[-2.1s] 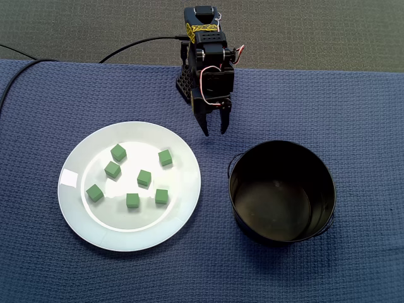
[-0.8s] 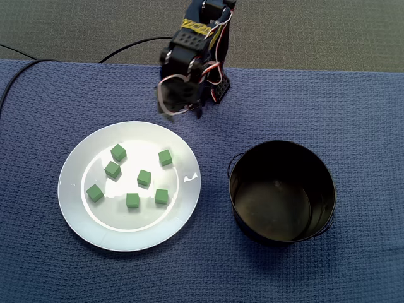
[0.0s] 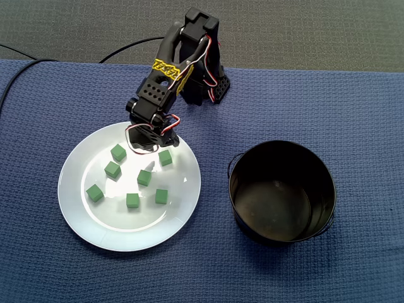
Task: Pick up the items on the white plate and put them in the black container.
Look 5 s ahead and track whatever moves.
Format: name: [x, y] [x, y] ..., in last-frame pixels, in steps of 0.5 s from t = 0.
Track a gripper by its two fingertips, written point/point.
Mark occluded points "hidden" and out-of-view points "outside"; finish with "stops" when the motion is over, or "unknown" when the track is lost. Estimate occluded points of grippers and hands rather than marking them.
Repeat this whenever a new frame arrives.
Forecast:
green cube: [165, 158] [165, 158] [163, 160] [162, 160] [162, 160] [166, 160] [216, 161] [287, 179] [282, 209] [284, 213] [284, 213]
gripper: [154, 150]/[167, 150] [151, 157]/[164, 157] [155, 158]/[161, 157] [153, 163]/[162, 162] [157, 163]/[160, 163] [150, 176]/[152, 177] [199, 151]/[201, 150] [284, 192]/[286, 193] [270, 192]/[282, 198] [216, 168]/[223, 187] [152, 144]/[134, 168]

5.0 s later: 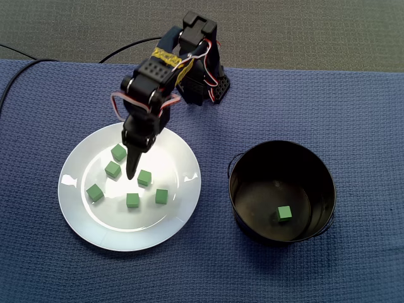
green cube: [145, 178] [145, 178] [145, 178] [147, 173] [148, 164] [165, 155] [241, 161] [267, 191] [256, 206] stops
gripper: [151, 145]/[133, 169] [146, 149]/[131, 176] [147, 154]/[136, 180] [149, 156]/[144, 170] [150, 159]/[149, 161] [141, 145]/[141, 147] [252, 162]/[255, 162] [269, 186]/[272, 185] [246, 177]/[281, 165] [174, 166]/[214, 182] [153, 169]/[189, 181]

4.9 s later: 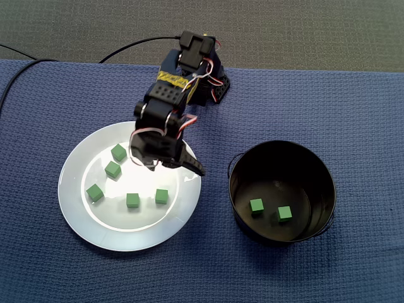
green cube: [162, 196] [162, 196] [162, 196] [162, 196] [162, 196] [157, 197] [181, 194] [235, 193] [282, 192] [281, 188] [280, 184]
gripper: [155, 166]/[192, 180] [146, 181]/[181, 191] [144, 188]/[178, 198] [145, 190]/[173, 198] [149, 193]/[167, 198] [150, 195]/[152, 196] [173, 202]/[175, 203] [265, 159]/[266, 160] [278, 189]/[280, 191] [262, 166]/[295, 178] [154, 164]/[203, 170]

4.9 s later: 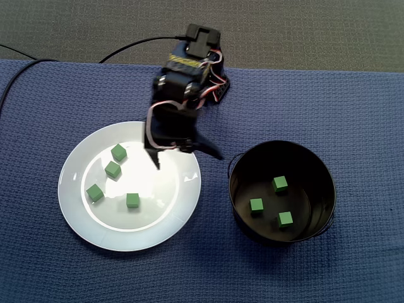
green cube: [133, 200] [133, 200] [133, 200] [133, 200] [133, 200] [130, 201] [124, 207] [168, 190] [266, 167] [292, 196] [280, 202]
gripper: [164, 164]/[213, 172] [133, 174]/[180, 182] [117, 191]/[163, 201] [113, 195]/[155, 205] [117, 195]/[146, 203] [120, 199]/[133, 202] [120, 200]/[122, 200] [118, 208]/[120, 209] [286, 157]/[287, 157] [289, 190]/[290, 192] [275, 169]/[300, 193]

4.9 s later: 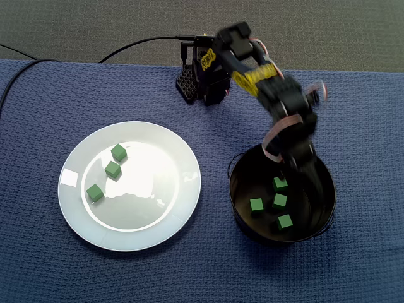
green cube: [119, 153] [119, 153] [119, 153] [119, 153] [118, 152] [117, 151] [112, 149] [140, 147] [258, 176] [306, 199] [302, 216]
gripper: [284, 183]/[305, 207] [166, 128]/[192, 160] [127, 113]/[150, 144] [109, 136]/[130, 164] [113, 141]/[123, 155] [111, 143]/[117, 150] [110, 145]/[111, 146] [135, 133]/[136, 134] [275, 156]/[276, 156] [300, 205]/[302, 205] [287, 200]/[315, 206]

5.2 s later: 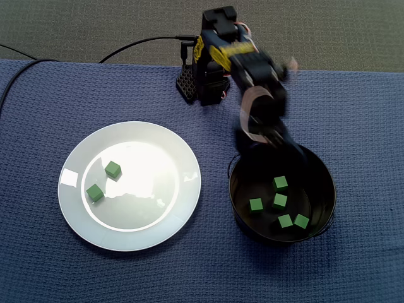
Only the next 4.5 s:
green cube: [113, 169] [113, 169] [113, 169] [113, 169] [112, 169] [109, 167] [109, 166] [108, 165] [121, 161] [206, 163]
gripper: [265, 183]/[300, 188] [132, 146]/[162, 159] [92, 159]/[119, 179] [89, 165]/[114, 186] [92, 165]/[110, 180] [90, 168]/[98, 176] [95, 168]/[101, 174] [100, 168]/[101, 170] [112, 160]/[112, 162] [188, 165]/[189, 166]

